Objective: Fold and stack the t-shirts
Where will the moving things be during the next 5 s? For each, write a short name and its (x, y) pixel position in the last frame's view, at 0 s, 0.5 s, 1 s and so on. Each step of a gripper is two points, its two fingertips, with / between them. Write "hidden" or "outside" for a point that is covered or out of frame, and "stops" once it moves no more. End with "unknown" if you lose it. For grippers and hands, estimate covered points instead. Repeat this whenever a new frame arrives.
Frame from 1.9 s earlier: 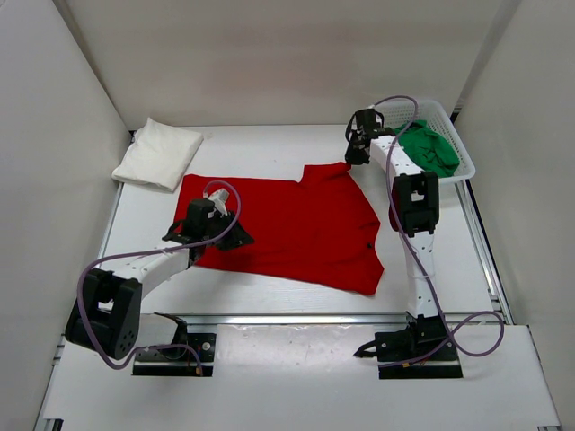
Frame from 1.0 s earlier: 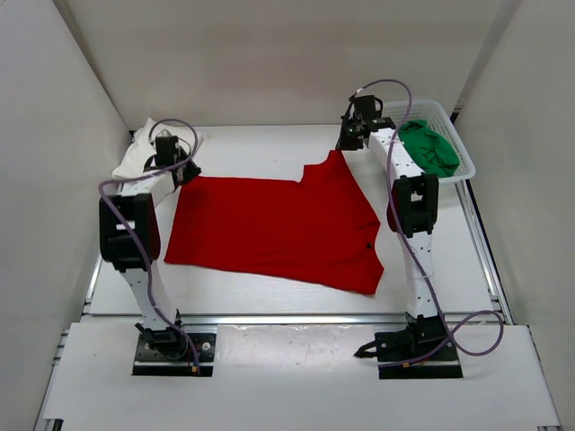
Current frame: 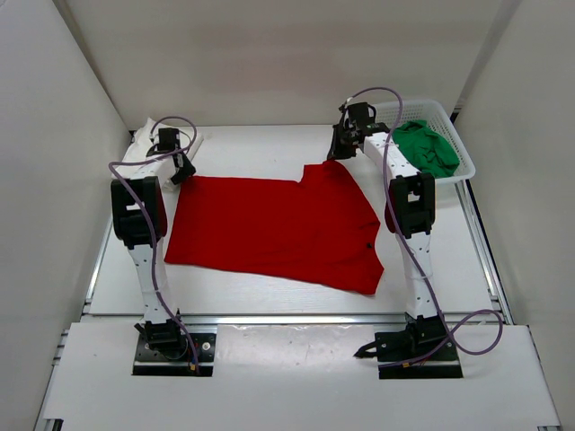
robot's left gripper: (183, 179)/(190, 175) (182, 175)/(186, 173) (185, 173)/(191, 171) (185, 177)/(192, 173) (182, 182)/(190, 177) (184, 179)/(193, 173) (180, 179)/(188, 174) (182, 179)/(188, 177) (188, 178)/(188, 178) (183, 179)/(183, 179) (180, 192)/(180, 192)
robot's right gripper: (328, 158)/(331, 158) (328, 157)/(330, 158) (328, 157)/(331, 157) (332, 150)/(334, 151) (330, 150)/(333, 151) (327, 152)/(329, 152) (334, 151)/(336, 151) (338, 151)/(340, 152) (342, 151)/(344, 151) (345, 174)/(348, 174) (361, 200)/(364, 201)

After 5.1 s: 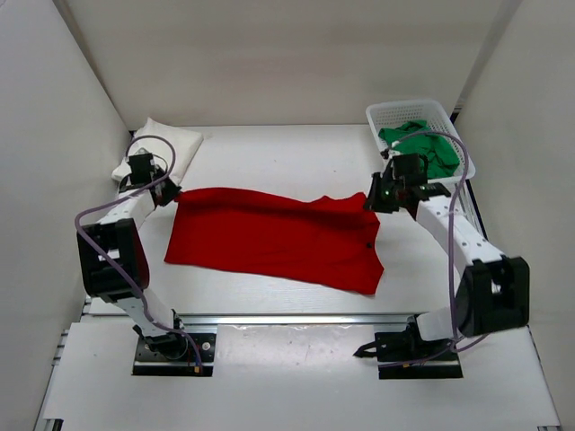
robot's left gripper: (178, 192)/(178, 192) (174, 197)/(174, 197) (181, 193)/(185, 188) (222, 224)/(224, 222) (202, 232)/(203, 230) (244, 220)/(247, 218) (302, 260)/(305, 259) (313, 261)/(319, 260) (312, 263)/(318, 262) (317, 261)/(317, 261) (305, 254)/(305, 254)
robot's right gripper: (364, 207)/(367, 207) (364, 251)/(367, 252) (360, 256)/(363, 256) (323, 228)/(331, 227) (317, 252)/(319, 252) (321, 247)/(324, 246) (328, 263)/(331, 263) (339, 261)/(342, 261) (343, 258)/(347, 259) (343, 262)/(347, 263) (345, 264)/(349, 265)

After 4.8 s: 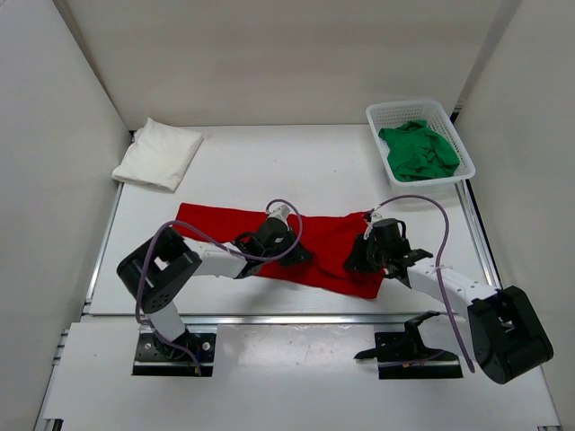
red t-shirt: (280, 248) (279, 250) (279, 251) (279, 251) (278, 251) (278, 251) (277, 251) (277, 251) (283, 247) (276, 218) (274, 191)
robot's left gripper: (312, 257)/(312, 257) (299, 265)/(299, 265) (295, 272)/(298, 270) (267, 227)/(269, 224) (248, 229)/(250, 227) (242, 228)/(244, 225) (234, 228)/(236, 226) (241, 226)/(243, 223) (238, 224)/(240, 220) (264, 241)/(269, 238) (257, 248)/(263, 246)
robot's right gripper: (344, 264)/(348, 264) (347, 267)/(351, 268) (349, 265)/(357, 266) (359, 269)/(362, 270) (361, 243)/(371, 247) (362, 223)/(364, 224) (371, 217)/(375, 219) (353, 224)/(356, 225) (354, 218)/(361, 220) (333, 234)/(336, 235) (309, 161)/(317, 163)

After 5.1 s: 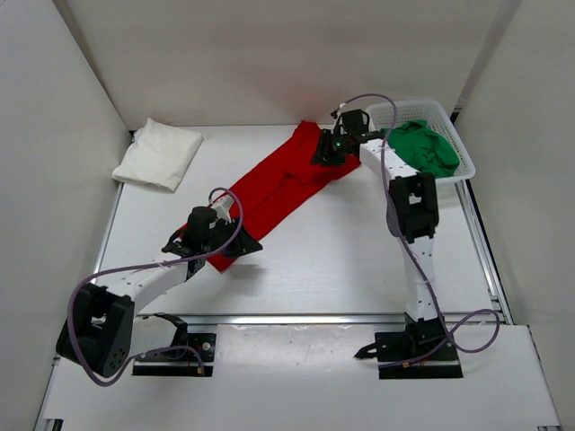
red t-shirt: (274, 189) (274, 189) (275, 189) (307, 216) (311, 216) (312, 219) (315, 211) (318, 196) (316, 197) (315, 200) (314, 202)
robot's left gripper: (256, 248)/(262, 247) (242, 241)/(242, 241) (229, 238)/(229, 238) (250, 253)/(255, 253) (257, 289)/(266, 290) (270, 299)/(270, 299) (271, 274)/(271, 274) (284, 197)/(284, 197) (282, 190)/(287, 188) (285, 231)/(288, 230) (273, 250)/(280, 247)
robot's right gripper: (310, 162)/(320, 164) (276, 221)/(289, 220) (255, 231)/(260, 231) (328, 250)/(333, 251) (332, 293)/(341, 294) (333, 302)/(335, 302) (336, 285)/(339, 286) (350, 208)/(352, 209) (346, 195)/(352, 198) (333, 233)/(335, 233) (332, 252)/(339, 253)

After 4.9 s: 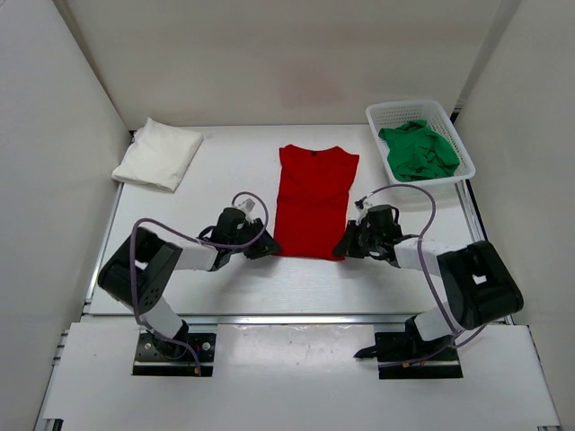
red t-shirt: (314, 202) (314, 203) (314, 209) (309, 238) (310, 231) (311, 221) (313, 213) (305, 219) (304, 220) (308, 215) (296, 188)
robot's left gripper: (277, 249)/(281, 247) (270, 256)/(279, 253) (280, 256)/(280, 256) (262, 284)/(262, 284) (274, 203)/(274, 203) (279, 186)/(280, 186) (286, 189)/(291, 186) (280, 240)/(288, 235) (253, 232)/(266, 225) (275, 217)/(282, 215) (297, 153)/(297, 153)
robot's right gripper: (333, 251)/(335, 251) (341, 254)/(353, 255) (342, 259)/(344, 260) (331, 300)/(334, 299) (349, 218)/(352, 218) (348, 194)/(350, 195) (340, 201)/(343, 202) (334, 237)/(336, 238) (324, 236)/(340, 235) (326, 250)/(341, 249) (333, 245)/(348, 247)

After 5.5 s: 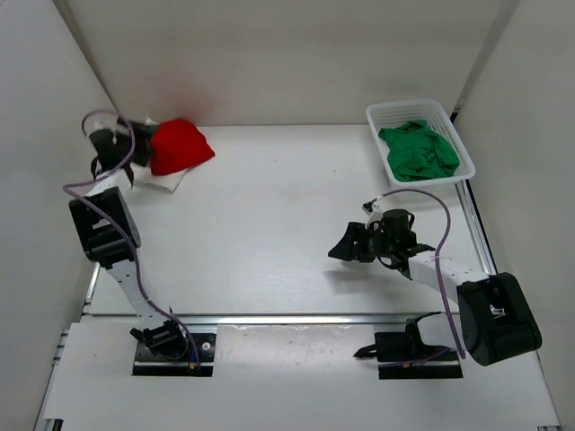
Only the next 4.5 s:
green t-shirt: (420, 151) (420, 151) (420, 151) (417, 149) (397, 132) (376, 116) (339, 144) (311, 218) stops
robot's left gripper: (156, 147)/(161, 127) (169, 177)/(174, 157) (288, 190)/(288, 190) (302, 264)/(302, 264) (302, 257)/(303, 257) (295, 247)/(297, 247) (231, 222)/(233, 219) (235, 227)/(240, 223) (230, 209)/(243, 200) (226, 199)/(226, 199)
robot's right gripper: (329, 253)/(342, 254) (331, 261)/(333, 261) (342, 208)/(345, 209) (416, 148)/(425, 152) (418, 156)/(421, 157) (412, 88)/(415, 88) (354, 112)/(357, 111) (361, 181)/(365, 182) (270, 220)/(279, 217) (241, 219)/(251, 213)

